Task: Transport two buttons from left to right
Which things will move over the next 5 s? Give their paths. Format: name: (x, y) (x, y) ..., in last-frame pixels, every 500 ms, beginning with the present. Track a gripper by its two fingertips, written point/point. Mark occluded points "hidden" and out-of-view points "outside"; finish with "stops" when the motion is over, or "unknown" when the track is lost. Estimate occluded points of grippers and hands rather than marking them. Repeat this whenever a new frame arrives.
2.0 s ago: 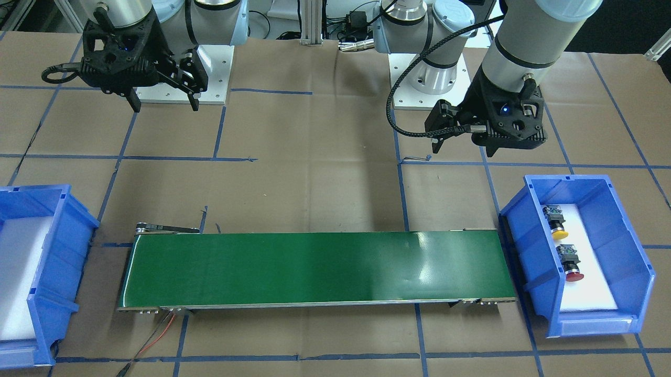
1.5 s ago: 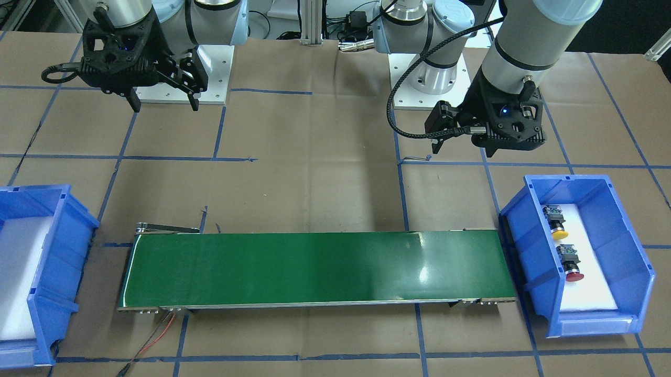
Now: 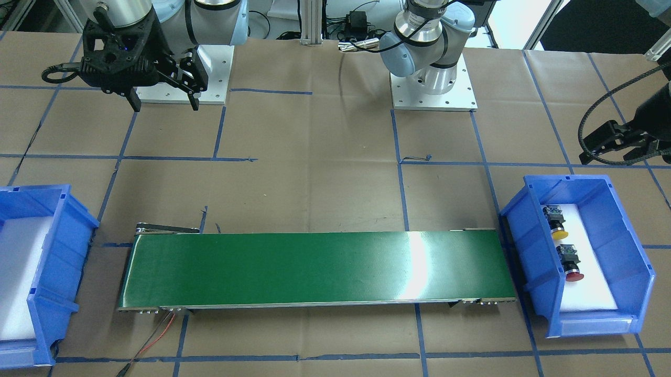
yellow push button: (557, 223) (557, 223) (557, 223) (557, 223) (557, 223) (557, 223) (557, 223) (572, 219) (589, 215) (579, 225) (541, 237)
robot's left gripper: (626, 162)/(585, 161) (623, 176)/(584, 175) (602, 200)/(565, 198) (589, 214)/(554, 212) (577, 221)/(543, 219) (570, 221)/(538, 219) (559, 222)/(543, 221) (577, 220)/(561, 219) (610, 208)/(593, 207) (602, 218)/(583, 218) (537, 227)/(518, 228)

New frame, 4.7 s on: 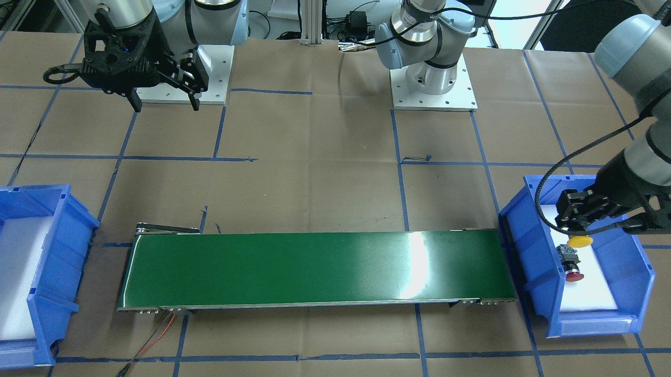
yellow push button: (576, 228) (525, 241) (474, 254) (459, 258) (449, 261) (442, 262) (433, 262) (424, 261) (415, 261) (405, 261) (393, 261)
robot's left gripper: (585, 222)/(565, 222) (515, 228)/(496, 230) (476, 245)/(458, 247) (463, 254)/(446, 256) (456, 253)/(439, 255) (470, 252)/(436, 256) (491, 244)/(448, 248) (509, 214)/(464, 218) (561, 211)/(515, 214) (615, 209)/(571, 211) (626, 225)/(584, 225)

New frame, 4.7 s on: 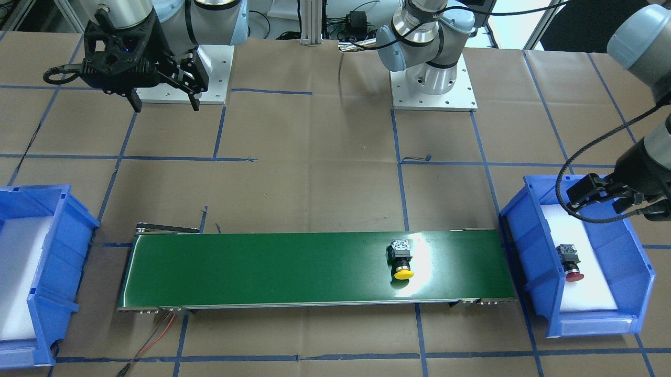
yellow push button: (402, 261) (389, 261) (377, 261) (367, 261) (357, 262) (347, 262) (338, 262) (328, 262) (318, 262) (307, 262) (296, 262)
red push button: (570, 263) (570, 263) (571, 263) (572, 263) (573, 263) (579, 260) (602, 248) (621, 236) (580, 240) (540, 244) (502, 249)
robot's left gripper: (625, 213)/(582, 214) (623, 232)/(582, 231) (608, 247)/(570, 245) (592, 256)/(555, 255) (589, 262)/(554, 261) (584, 264)/(566, 263) (613, 246)/(595, 246) (627, 233)/(608, 232) (587, 237)/(566, 236) (536, 237)/(515, 236) (509, 243)/(490, 242)

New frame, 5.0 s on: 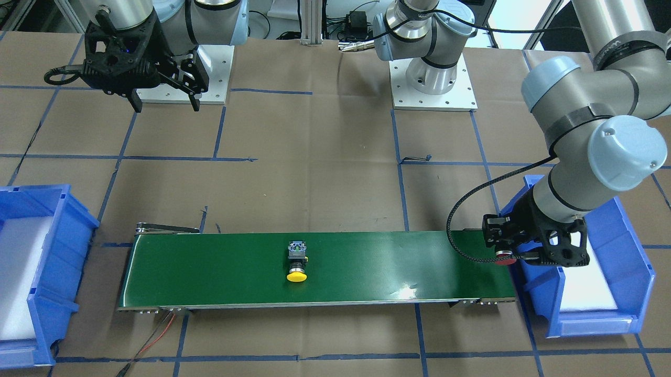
yellow push button: (297, 262) (285, 263) (274, 263) (264, 263) (253, 263) (244, 263) (235, 263) (225, 263) (215, 264) (204, 264) (192, 265)
red push button: (503, 248) (490, 261) (482, 264) (475, 263) (468, 263) (459, 263) (450, 263) (441, 263) (432, 264) (423, 264) (412, 264)
robot's left gripper: (510, 242)/(490, 241) (498, 258)/(479, 257) (493, 262)/(474, 262) (490, 259)/(471, 260) (511, 259)/(471, 260) (519, 231)/(475, 232) (497, 195)/(451, 197) (482, 169)/(434, 171) (480, 164)/(432, 165) stops
robot's right gripper: (196, 111)/(143, 112) (196, 111)/(143, 112) (196, 112)/(144, 113) (194, 113)/(143, 114) (193, 120)/(142, 121) (197, 155)/(147, 156) (201, 179)/(152, 180) (193, 226)/(146, 224) (202, 256)/(157, 255) (211, 261)/(168, 260) (215, 261)/(174, 260)

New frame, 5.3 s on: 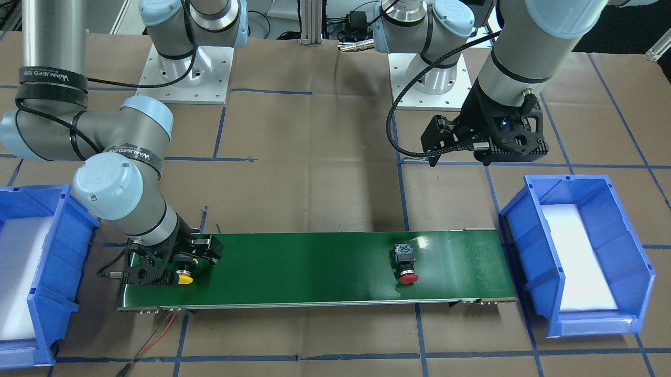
yellow push button: (186, 266) (173, 269) (167, 270) hidden hidden hidden (32, 247) stops
red push button: (406, 264) (395, 265) (383, 265) (372, 265) (360, 265) (346, 266) (332, 266) (321, 266) (311, 266) (300, 266) (289, 266)
robot's right gripper: (215, 260)/(177, 259) (192, 262)/(172, 262) (114, 255)/(90, 254) (6, 235)/outside (17, 241)/outside (37, 250)/(17, 256) (52, 243)/(34, 249) (53, 240)/(34, 245) (44, 239)/(10, 248) (1, 231)/outside (3, 213)/outside

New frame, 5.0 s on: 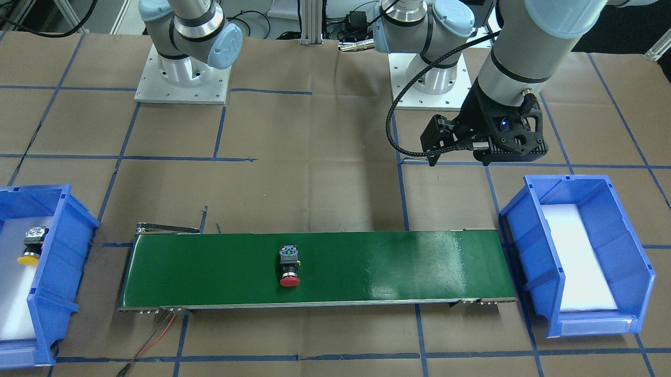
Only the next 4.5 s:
red push button: (289, 266) (278, 266) (267, 267) (254, 267) (241, 267) (228, 268) (215, 269) (202, 270) (189, 271) (175, 272)
robot's right gripper: outside (58, 213)/(7, 210) (100, 213)/(50, 209) (151, 212)/(102, 209) (206, 219)/(160, 217) (216, 243)/(173, 241) (221, 258)/(180, 256) (223, 262)/(184, 259) (219, 258)/(185, 255) (192, 260)/(173, 259)

